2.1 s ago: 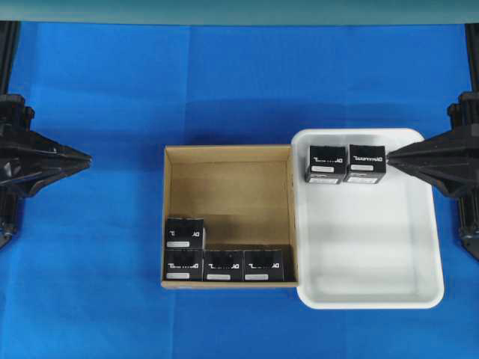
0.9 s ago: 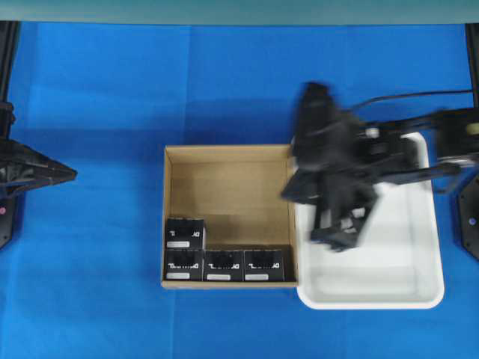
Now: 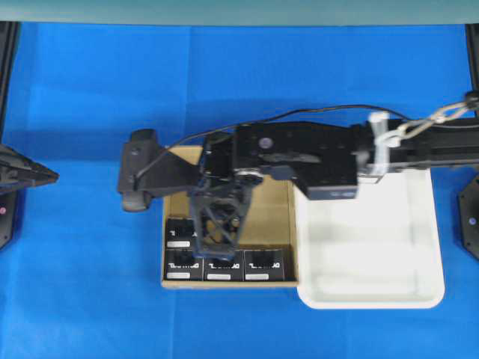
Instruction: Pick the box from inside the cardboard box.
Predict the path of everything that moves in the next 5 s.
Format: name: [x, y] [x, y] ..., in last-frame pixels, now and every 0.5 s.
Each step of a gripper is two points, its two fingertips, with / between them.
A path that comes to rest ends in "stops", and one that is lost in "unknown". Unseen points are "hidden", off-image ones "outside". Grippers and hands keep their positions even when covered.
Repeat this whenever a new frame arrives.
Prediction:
small black box with white label: [185, 233] [185, 233] [185, 233] [185, 233] [185, 233] hidden hidden hidden [185, 233] [186, 223] [188, 212]
robot's right gripper: [200, 216]/[200, 215] [182, 216]/[182, 213] [177, 248]/[177, 204] [174, 251]/[175, 202] [176, 259]/[178, 212] [175, 256]/[177, 210] [177, 250]/[179, 203] [176, 251]/[179, 204] [179, 245]/[183, 200] [180, 227]/[185, 183] [182, 209]/[189, 166]

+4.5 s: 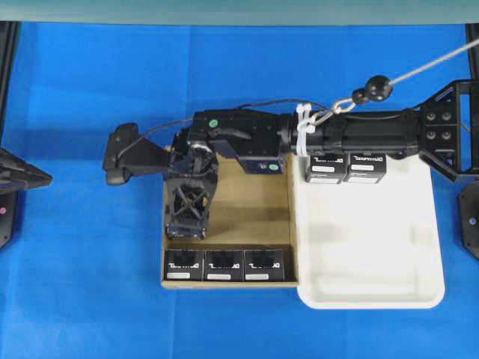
small black box with white label: [186, 223] [188, 212] [189, 203] [193, 199] stops
robot's right gripper: [180, 226]/[185, 182] [182, 209]/[189, 166] [184, 205]/[191, 162] [176, 199]/[181, 152] [161, 184]/[164, 130] [156, 180]/[158, 122] [173, 211]/[171, 160] [185, 214]/[181, 166] [188, 217]/[184, 170] [192, 222]/[189, 177] [193, 216]/[191, 188]

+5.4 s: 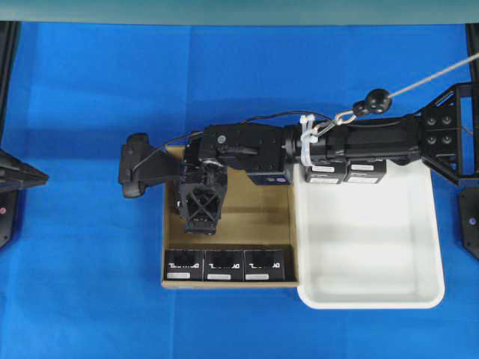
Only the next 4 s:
small black box with white label: [196, 199] [192, 182] [193, 142] [208, 118] [267, 140] [338, 174] [332, 196] [327, 204] [327, 204]
robot's right gripper: [191, 216]/[192, 188] [184, 206]/[185, 176] [187, 168]/[192, 133] [190, 146]/[195, 108] [287, 165]/[290, 131] [337, 194]/[338, 163] [330, 219]/[330, 189] [324, 224]/[325, 196] [324, 225]/[324, 194]

